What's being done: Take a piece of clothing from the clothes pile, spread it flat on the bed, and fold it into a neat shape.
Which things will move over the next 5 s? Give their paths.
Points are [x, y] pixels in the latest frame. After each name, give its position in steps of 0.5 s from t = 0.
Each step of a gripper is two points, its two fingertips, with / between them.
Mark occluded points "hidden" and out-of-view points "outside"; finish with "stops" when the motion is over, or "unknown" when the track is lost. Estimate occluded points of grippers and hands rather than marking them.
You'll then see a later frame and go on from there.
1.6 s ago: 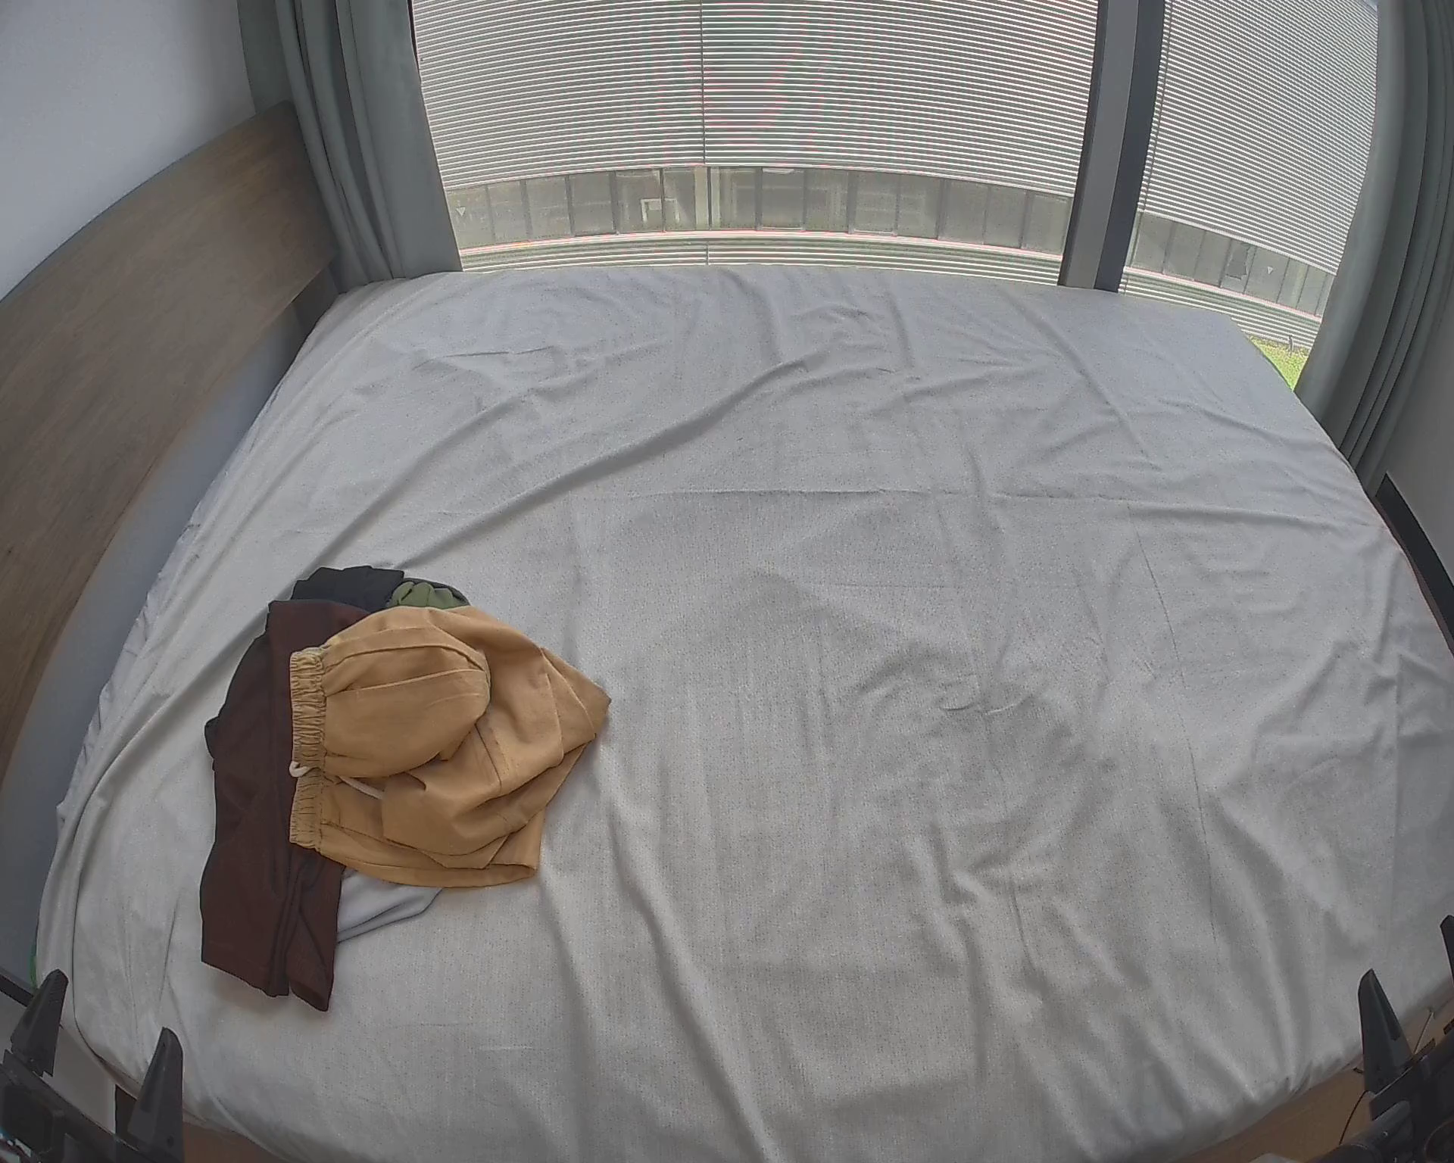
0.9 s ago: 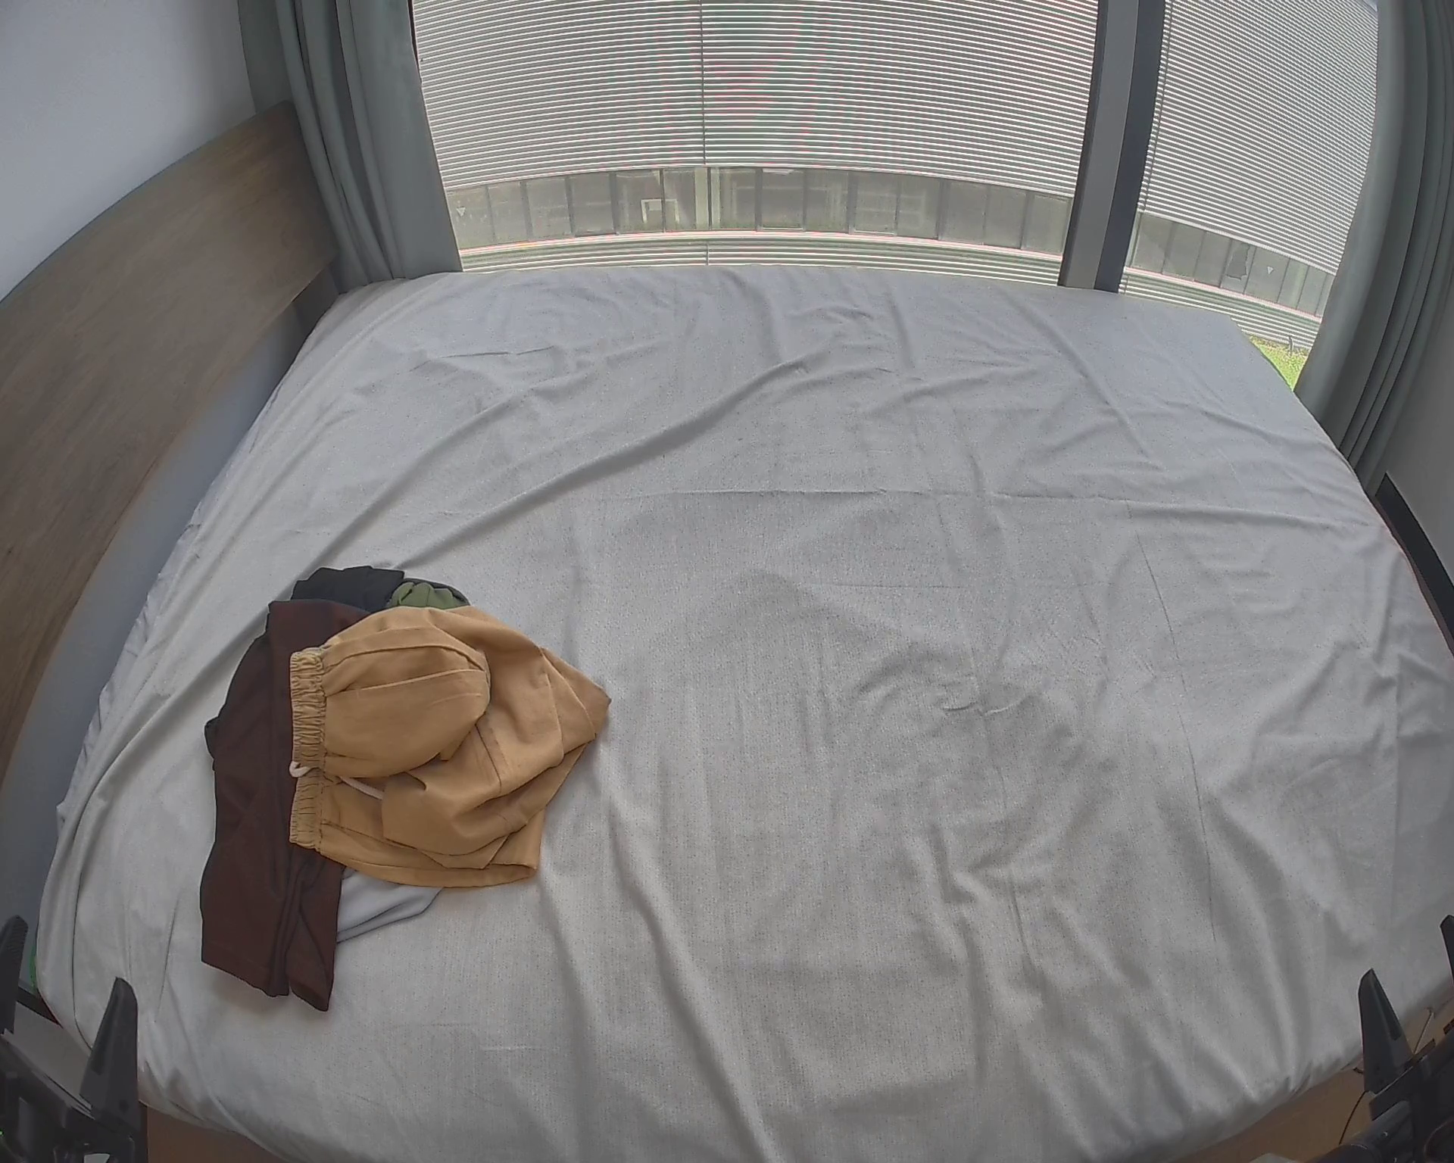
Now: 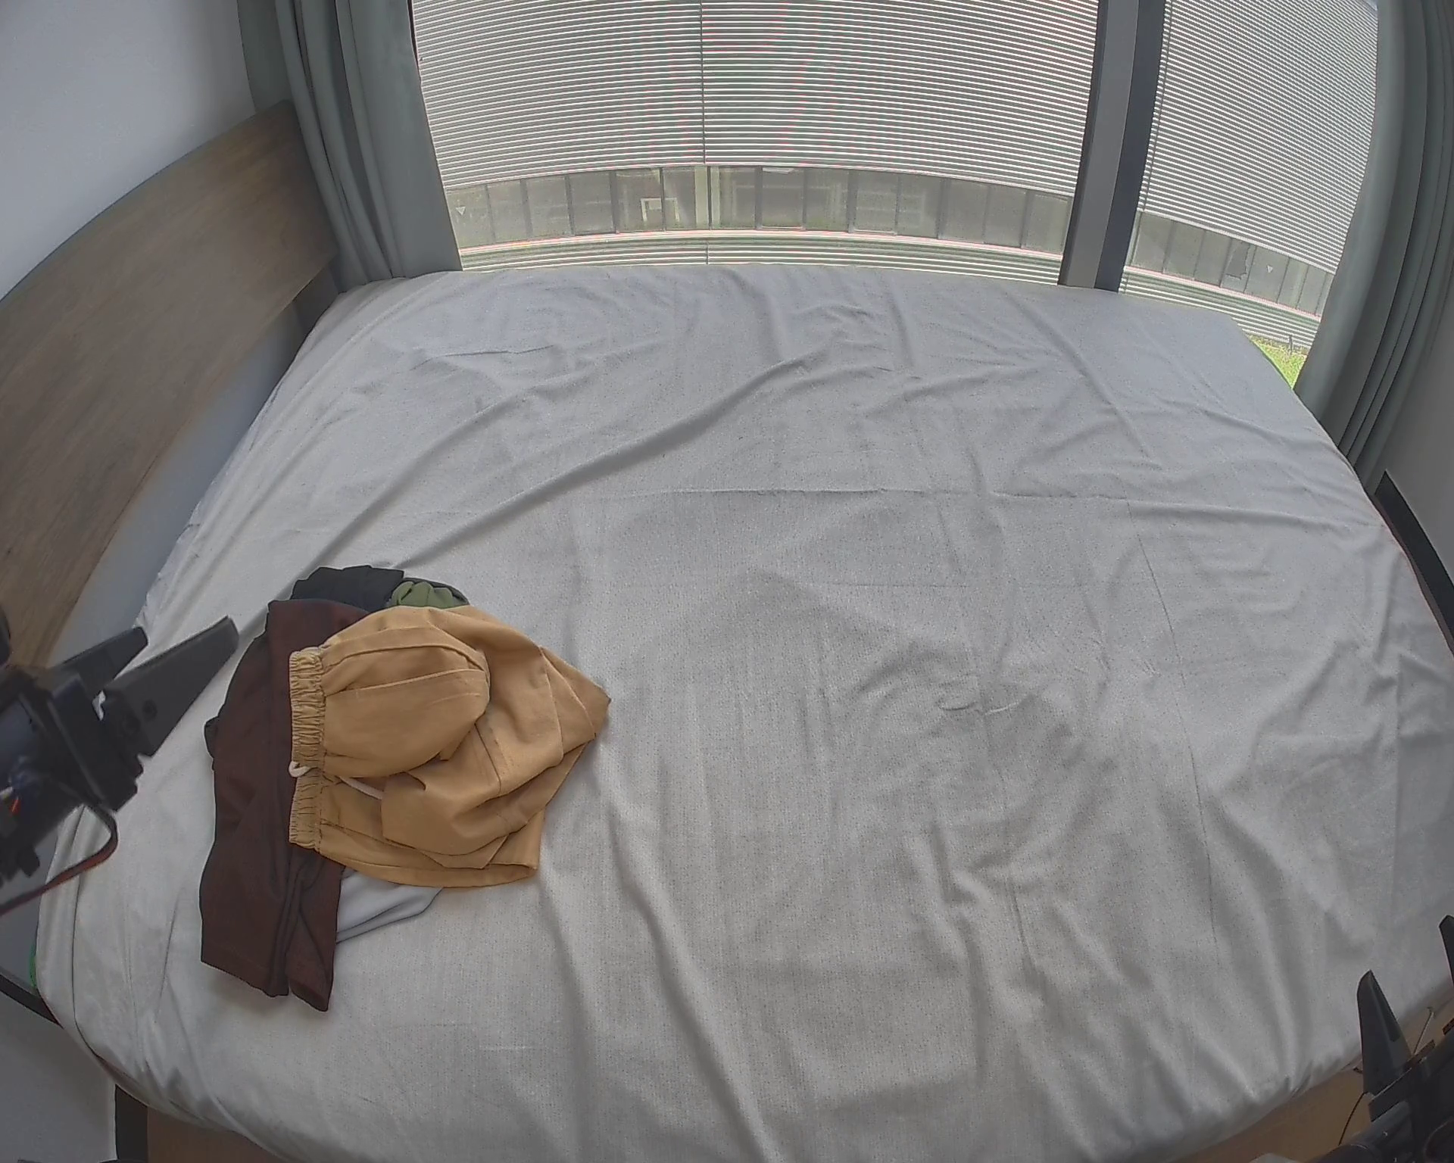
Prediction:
tan drawstring shorts: [439, 747] [439, 747] [439, 747] [439, 747] [439, 747] [439, 747] [439, 747] [441, 744] [443, 734] [462, 728] [482, 722]
robot's left gripper: [138, 633]/[222, 630] [200, 641]/[277, 622] [230, 655]/[302, 630] [253, 693]/[320, 664] [277, 685]/[340, 652] [295, 681]/[358, 649] [319, 682]/[383, 652] [354, 673]/[358, 671] [385, 620]/[389, 618] [441, 548]/[445, 546] [468, 568]/[472, 567]

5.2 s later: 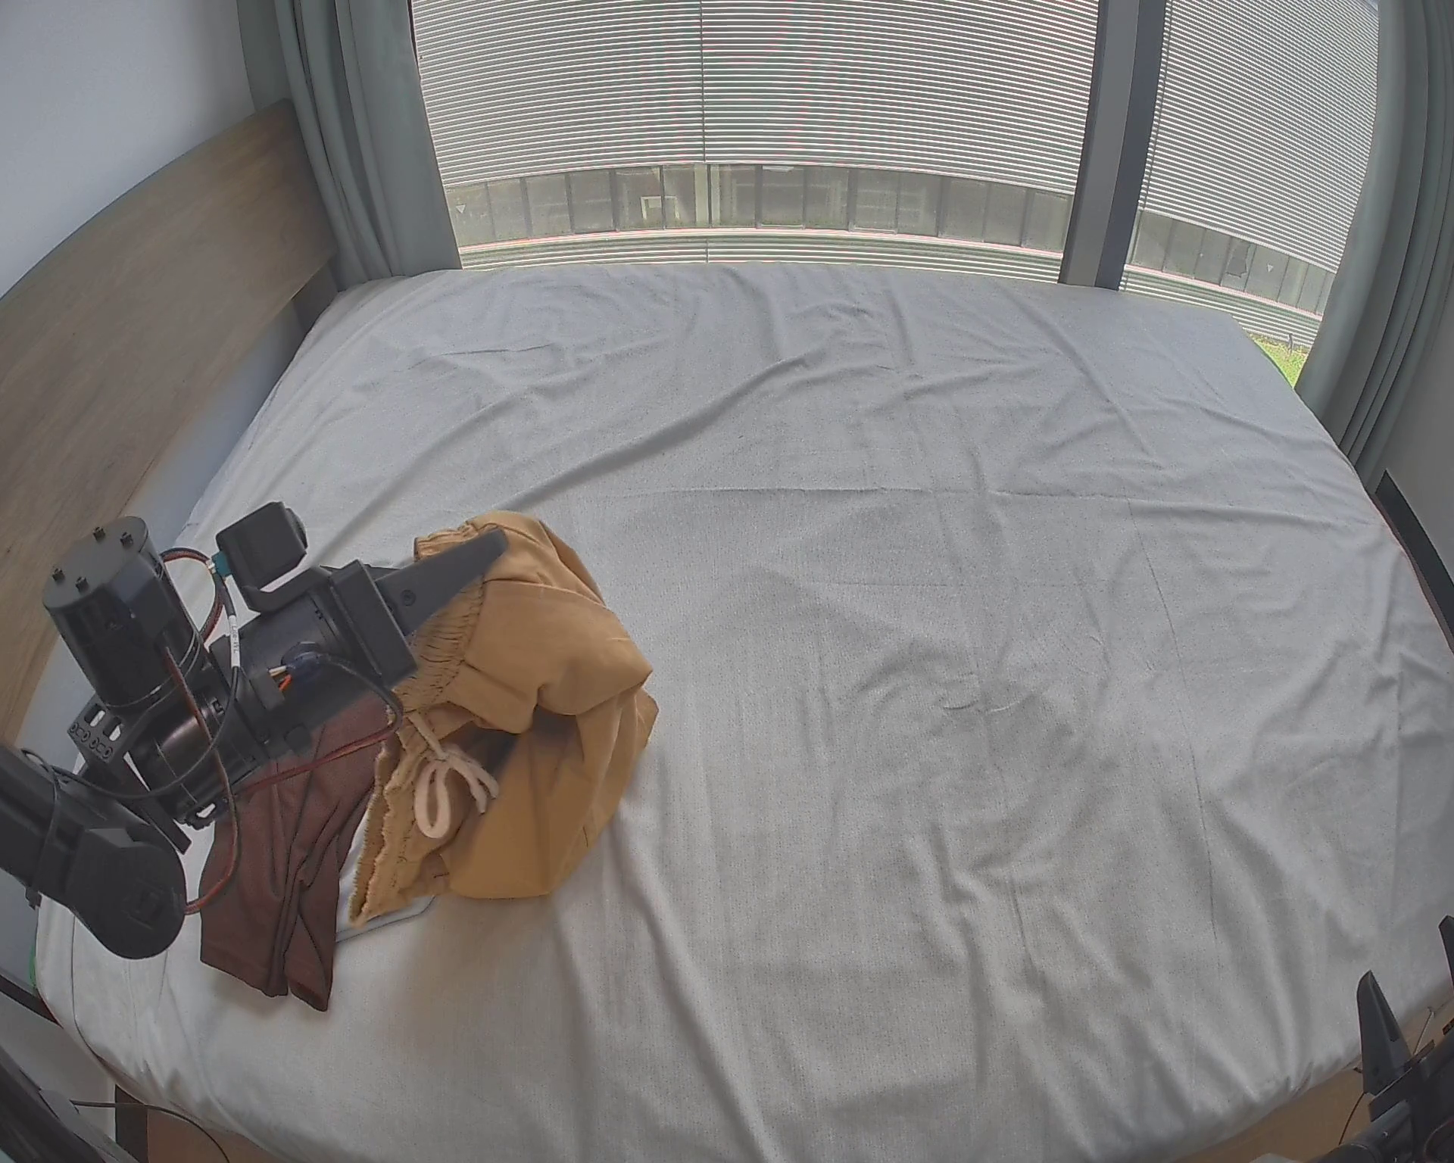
tan drawstring shorts: [507, 718] [600, 704] [743, 645] [775, 618] [756, 658] [737, 698] [718, 738] [707, 730] [697, 721] [688, 715] [675, 709]
robot's left gripper: [494, 538]/[498, 537] [604, 463]/[607, 461] [684, 328]/[687, 323] [766, 177]/[768, 168] [761, 210]/[763, 202] [724, 463]/[728, 462] [691, 507]/[695, 507] [648, 429]/[652, 428] [653, 441]/[658, 440] [642, 435]/[647, 434] [620, 418]/[624, 416]
robot's right gripper: [1373, 968]/[1447, 916] [1373, 968]/[1447, 916] [1373, 968]/[1448, 916] [1373, 967]/[1448, 916] [1373, 967]/[1448, 916] [1374, 967]/[1448, 916] [1374, 967]/[1449, 916] [1374, 966]/[1448, 916] [1374, 966]/[1449, 915] outside [1398, 712]/[1434, 692]

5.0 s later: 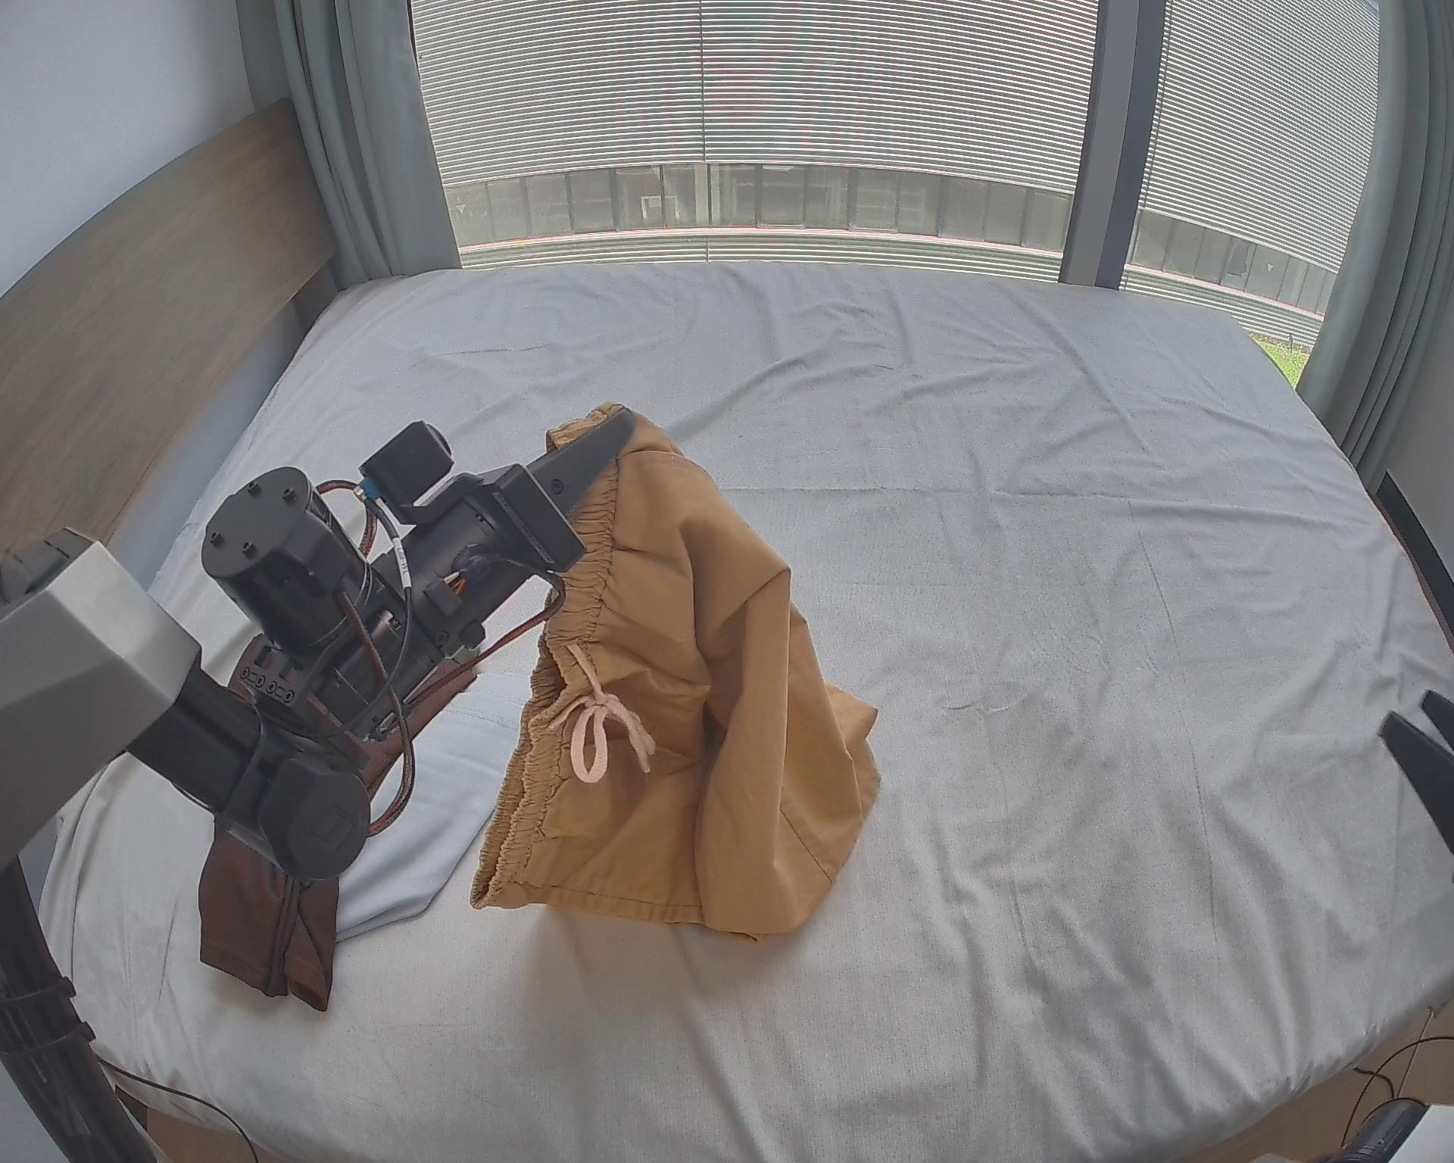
tan drawstring shorts: [675, 709] [661, 704] [659, 704] [657, 704] [650, 702] [647, 702] [643, 706] [642, 713] [662, 730] [679, 744] [678, 749]
robot's left gripper: [620, 418]/[624, 416] [594, 409]/[598, 407] [590, 411]/[594, 409] [588, 415]/[593, 413] [571, 403]/[576, 401] [574, 407]/[578, 406] [573, 413]/[577, 411] [551, 433]/[555, 432] [569, 487]/[573, 485] [588, 545]/[592, 544] [586, 557]/[590, 556]
robot's right gripper: [1398, 712]/[1434, 692] [1099, 668]/[1174, 676] [941, 728]/[1024, 735] [869, 780]/[951, 790] [805, 815]/[885, 829] [766, 834]/[844, 854] [795, 844]/[805, 847] [847, 829]/[851, 831] [954, 769]/[957, 770] [994, 737]/[998, 739] [964, 754]/[968, 755]

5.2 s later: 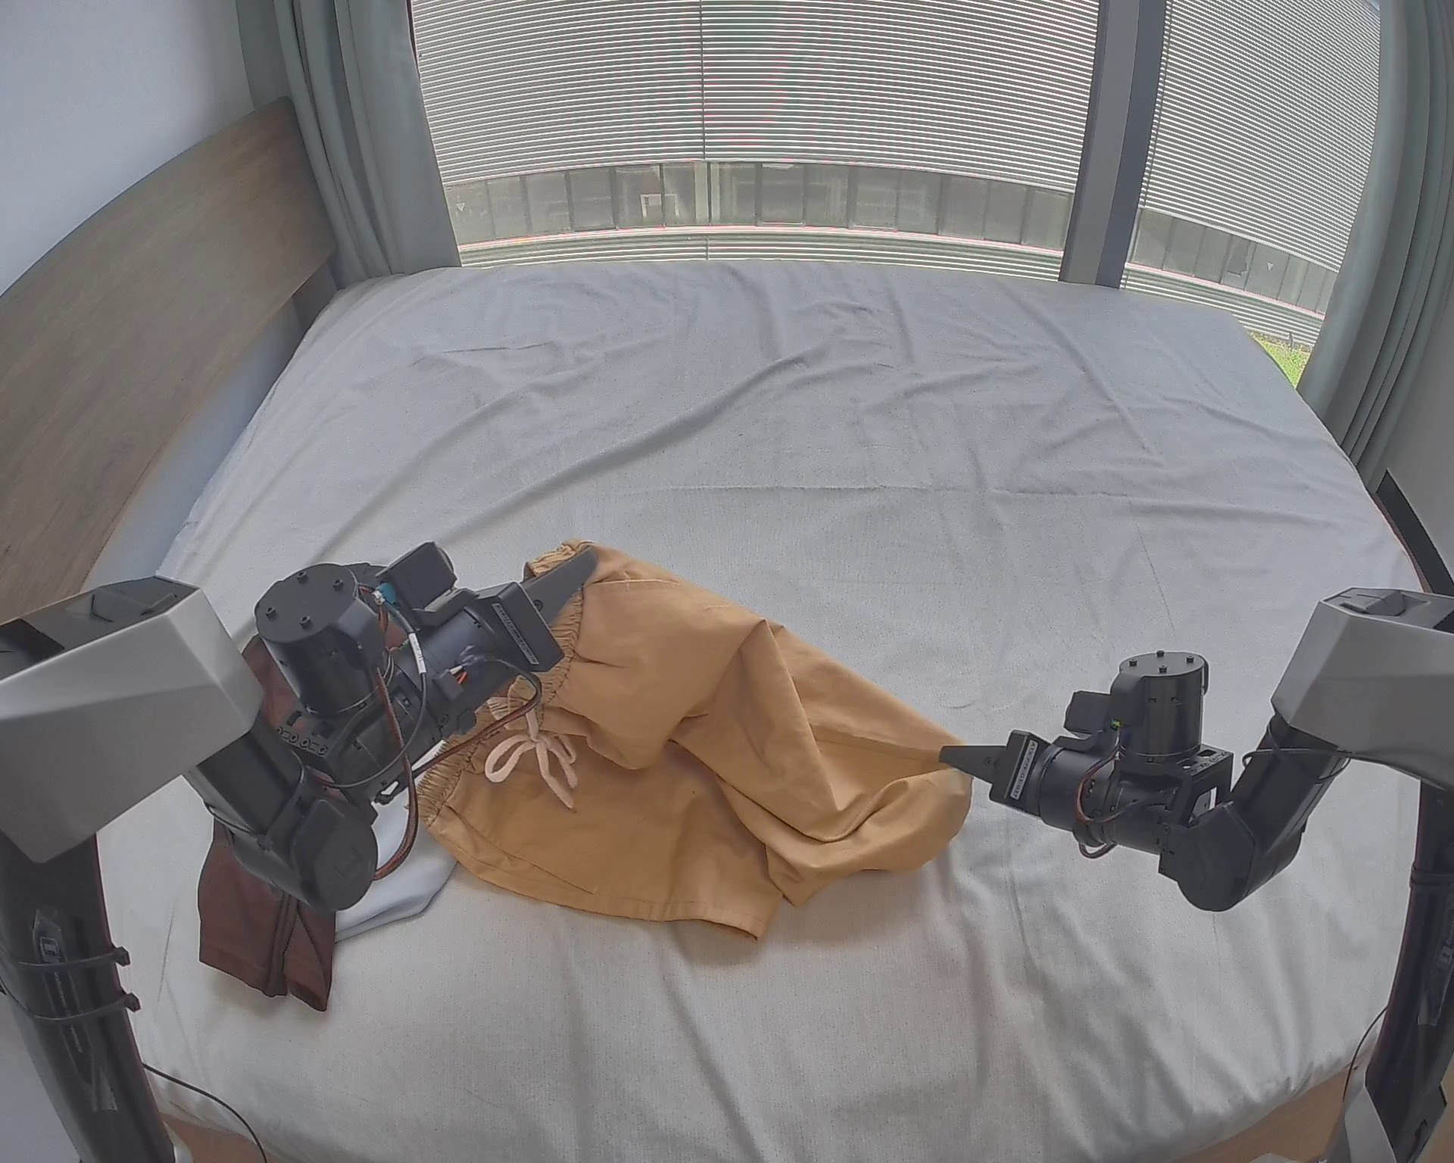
tan drawstring shorts: [675, 750] [675, 750] [672, 747] [675, 740] [672, 740] [671, 740] [672, 735] [687, 705] [714, 667] [754, 672] [795, 676]
robot's left gripper: [585, 555]/[589, 554] [583, 552]/[587, 551] [577, 545]/[581, 543] [571, 539]/[575, 538] [574, 538]/[578, 537] [575, 536]/[579, 536] [574, 534]/[578, 533] [558, 465]/[562, 464] [547, 407]/[550, 405] [565, 446]/[569, 444] [578, 512]/[582, 512]
robot's right gripper: [947, 748]/[984, 764] [919, 751]/[985, 789] [892, 738]/[949, 788] [918, 696]/[968, 751] [897, 695]/[944, 749] [891, 679]/[932, 731] [918, 702]/[920, 705] [962, 636]/[964, 639] [1028, 572]/[1030, 574] [1076, 544]/[1078, 546] [1139, 497]/[1140, 500]

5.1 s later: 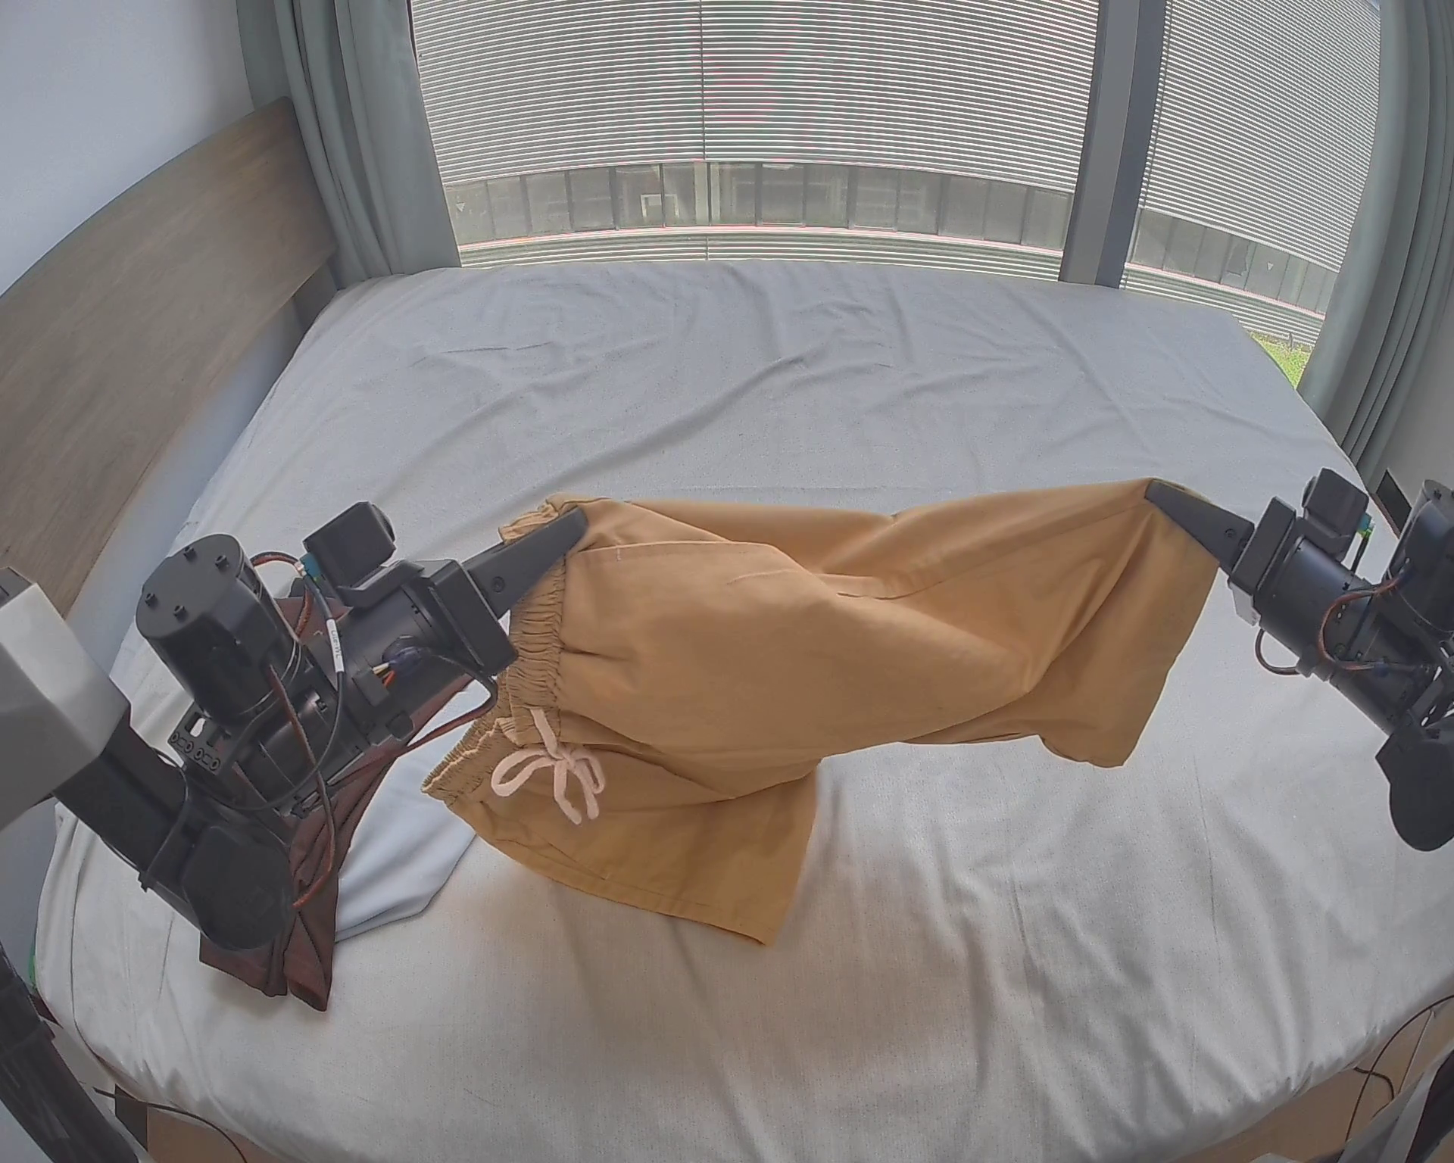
tan drawstring shorts: [804, 677] [833, 647] [832, 645] [812, 650] [797, 650] [790, 656] [784, 658] [780, 663] [777, 675] [774, 687] [772, 700]
robot's left gripper: [573, 517]/[577, 516] [534, 506]/[538, 505] [509, 497]/[513, 496] [492, 484]/[496, 483] [501, 469]/[505, 468] [531, 481]/[535, 479] [543, 469]/[547, 468] [552, 472]/[556, 471] [552, 477]/[559, 475] [526, 492]/[587, 466] [507, 528]/[570, 500]
robot's right gripper: [1155, 483]/[1157, 485] [1212, 447]/[1213, 450] [1210, 460]/[1211, 462] [1178, 486]/[1179, 489] [1126, 483]/[1128, 486] [1092, 496]/[1094, 498] [1070, 498]/[1072, 500] [1049, 501]/[1051, 503] [1038, 511]/[1040, 513] [1025, 483]/[1063, 512] [1046, 538]/[1090, 562]

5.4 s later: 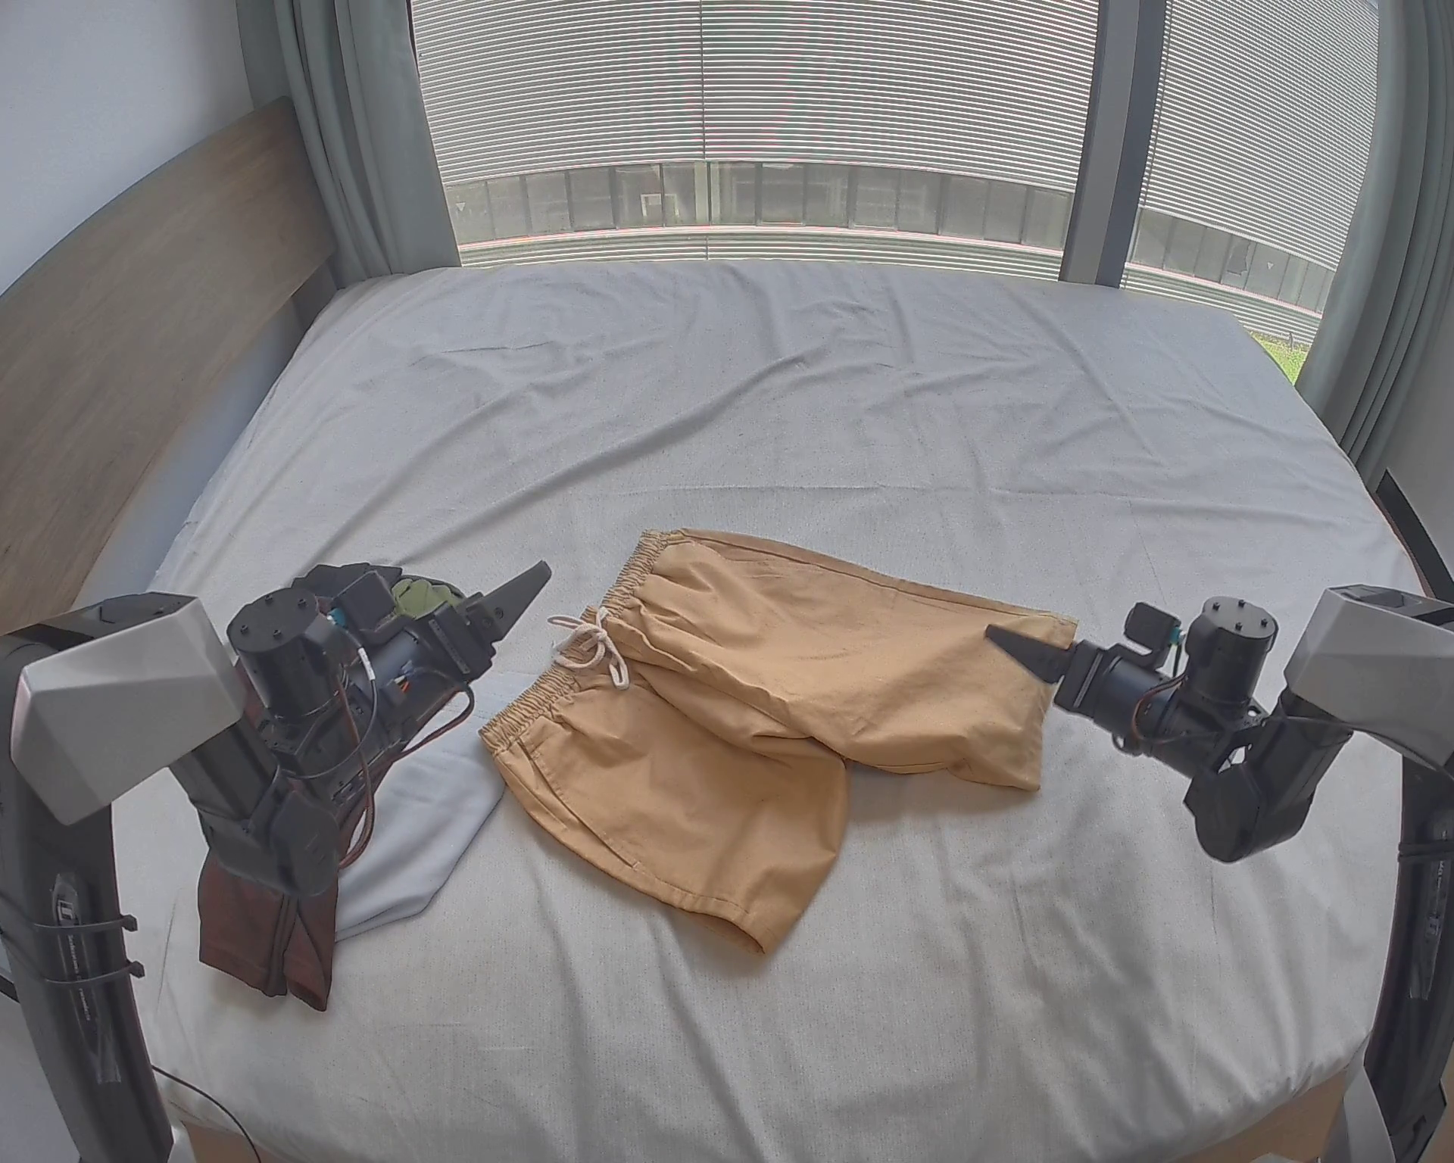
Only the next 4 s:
robot's left gripper: [482, 594]/[544, 568] [457, 645]/[527, 638] [458, 656]/[531, 653] [460, 659]/[532, 655] [456, 663]/[529, 661] [454, 670]/[530, 674] stops
robot's right gripper: [995, 622]/[1043, 639] [867, 740]/[928, 735] [828, 787]/[894, 781] [807, 811]/[876, 805] [797, 813]/[869, 808] [791, 820]/[866, 815] [779, 817]/[855, 814] [800, 829]/[816, 829] [829, 846]/[832, 846]

